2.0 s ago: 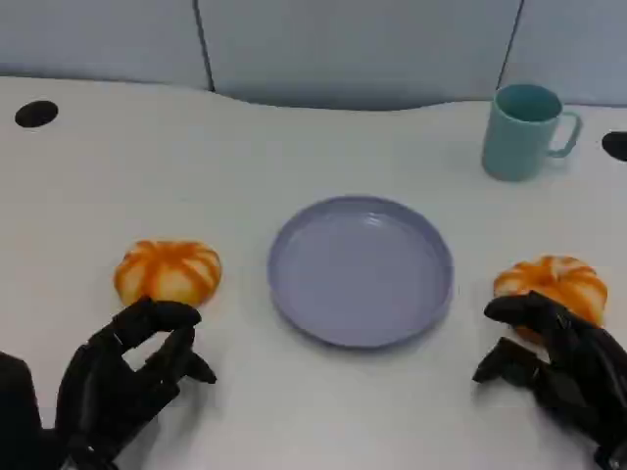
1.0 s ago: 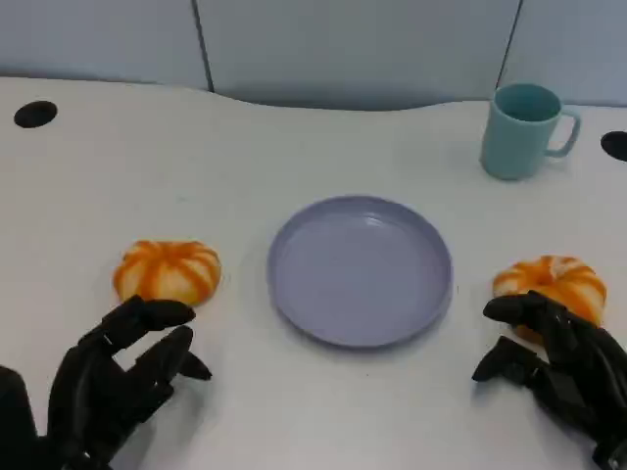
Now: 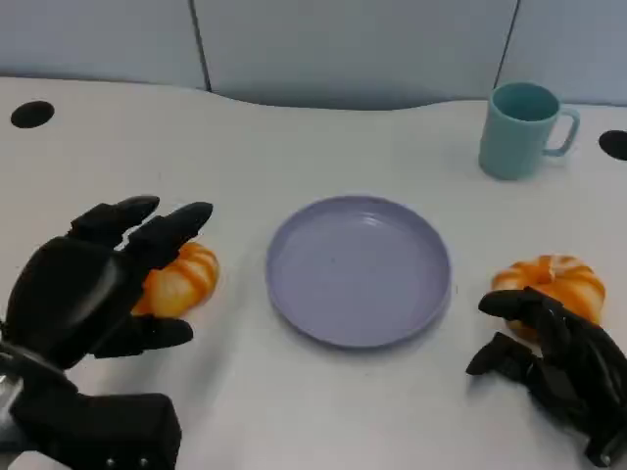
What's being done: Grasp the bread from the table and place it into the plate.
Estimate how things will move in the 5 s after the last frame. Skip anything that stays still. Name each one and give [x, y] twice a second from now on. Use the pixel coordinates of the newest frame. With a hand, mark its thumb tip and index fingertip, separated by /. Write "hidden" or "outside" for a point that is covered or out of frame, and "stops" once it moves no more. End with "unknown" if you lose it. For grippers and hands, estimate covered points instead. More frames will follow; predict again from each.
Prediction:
orange striped bread roll: [168, 277] [168, 277] [168, 277] [168, 277] [169, 277] [175, 277] [182, 277] [195, 248] [247, 216] [319, 209] [365, 237]
left black robot hand: [190, 333]/[210, 208] [182, 319]/[218, 204] [176, 305]/[213, 219] [172, 302]/[196, 242] [172, 303]/[195, 245] [178, 308]/[203, 253] [188, 308]/[204, 262] [197, 284]/[215, 236] [241, 254]/[264, 208] [306, 247]/[336, 204] [348, 271]/[383, 230]
right black robot hand: [468, 371]/[481, 306] [467, 372]/[479, 307] [468, 374]/[480, 309] [470, 375]/[483, 309] [477, 383]/[490, 316] [481, 389]/[494, 321] [480, 387]/[493, 320] [477, 380]/[489, 314] [473, 375]/[486, 310] [470, 373]/[482, 309] [465, 375]/[476, 310]

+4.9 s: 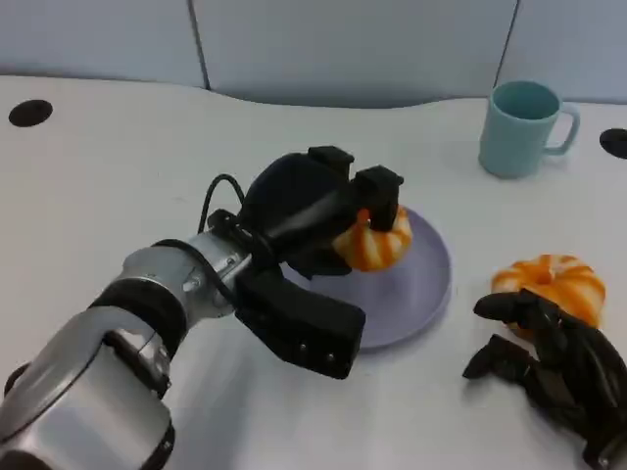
orange striped bread roll: [365, 234] [363, 247] [353, 269] [347, 283] stops
left black robot hand: [349, 269]/[382, 228] [347, 280]/[385, 239] [349, 277]/[398, 219] [347, 273]/[392, 200] [323, 258]/[339, 172] [266, 255]/[268, 184] [230, 259]/[239, 207] [211, 294]/[221, 262] [206, 303]/[215, 276] [203, 331]/[211, 310] [191, 332]/[200, 320]

